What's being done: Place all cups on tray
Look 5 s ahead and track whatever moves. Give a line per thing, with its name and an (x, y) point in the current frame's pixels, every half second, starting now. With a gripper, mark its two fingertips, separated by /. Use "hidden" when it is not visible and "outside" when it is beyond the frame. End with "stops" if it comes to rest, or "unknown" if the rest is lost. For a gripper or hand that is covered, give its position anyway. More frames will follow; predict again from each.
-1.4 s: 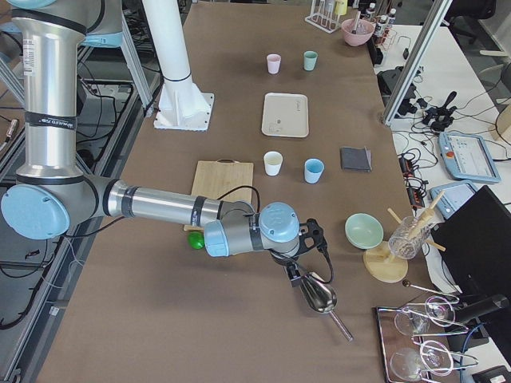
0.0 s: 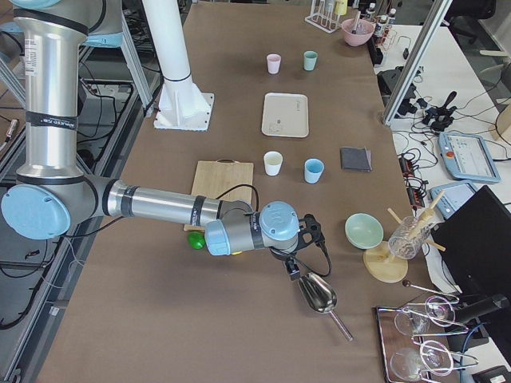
cream cup: (273, 163) (273, 163) (273, 163) (273, 163) (273, 163) (273, 163) (273, 163) (276, 154) (278, 143) (277, 123) (276, 121)
robot's left gripper: outside outside (291, 9)/(288, 15) (291, 24)/(289, 30) (287, 37)/(285, 44) (282, 43)/(280, 51) (276, 49)/(273, 56) (272, 55)/(271, 57) (276, 61)/(276, 62) (276, 78)/(275, 79) (277, 86)/(277, 86)
robot's right gripper: (280, 244)/(292, 270) (282, 230)/(293, 255) (285, 192)/(293, 215) (285, 161)/(291, 182) (279, 151)/(284, 170) (275, 160)/(279, 176) (274, 168)/(275, 174) (274, 168)/(274, 169) (282, 144)/(282, 145) (279, 125)/(279, 126) (276, 122)/(276, 124)

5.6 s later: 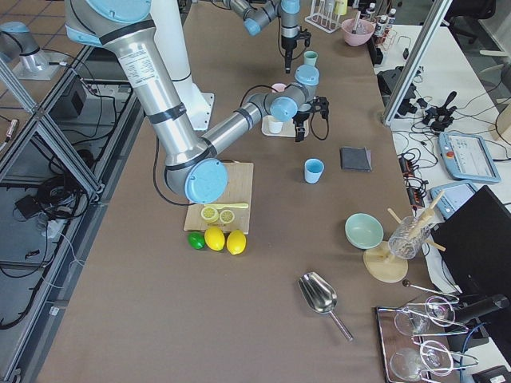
green cup: (310, 61) (310, 61) (310, 61) (310, 61) (309, 62) (308, 67) (306, 72) (305, 75) hidden (297, 95) (297, 95)
blue cup: (314, 171) (314, 171) (314, 171) (314, 171) (313, 166) (310, 148) (307, 131) (304, 122) (299, 123) stops
robot's left gripper: (287, 64)/(286, 73) (304, 38)/(301, 49) (311, 35)/(308, 46) (314, 37)/(312, 48) (315, 44)/(312, 54) (309, 55)/(308, 56) (309, 60)/(309, 60) (298, 82)/(298, 83) (295, 89)/(295, 90) (302, 71)/(302, 80) (308, 36)/(305, 45)
robot's right gripper: (293, 123)/(296, 139) (315, 159)/(320, 177) (317, 171)/(322, 189) (312, 167)/(315, 184) (313, 171)/(315, 183) (316, 156)/(316, 156) (310, 131)/(310, 132) (300, 125)/(300, 125) (295, 124)/(295, 128) (307, 119)/(307, 135) (316, 159)/(320, 179)

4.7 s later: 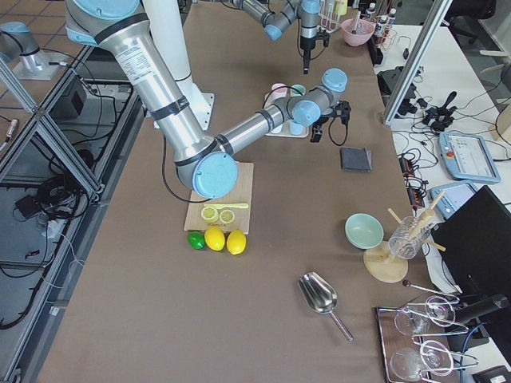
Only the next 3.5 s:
robot's left gripper: (306, 57)/(305, 66) (307, 20)/(303, 30) outside/(294, 8) outside/(287, 4) outside/(283, 2) stops
robot's right gripper: (313, 130)/(314, 148) (314, 183)/(320, 204) (301, 223)/(309, 248) (298, 233)/(306, 258) (298, 233)/(306, 258) (298, 231)/(305, 257) stops

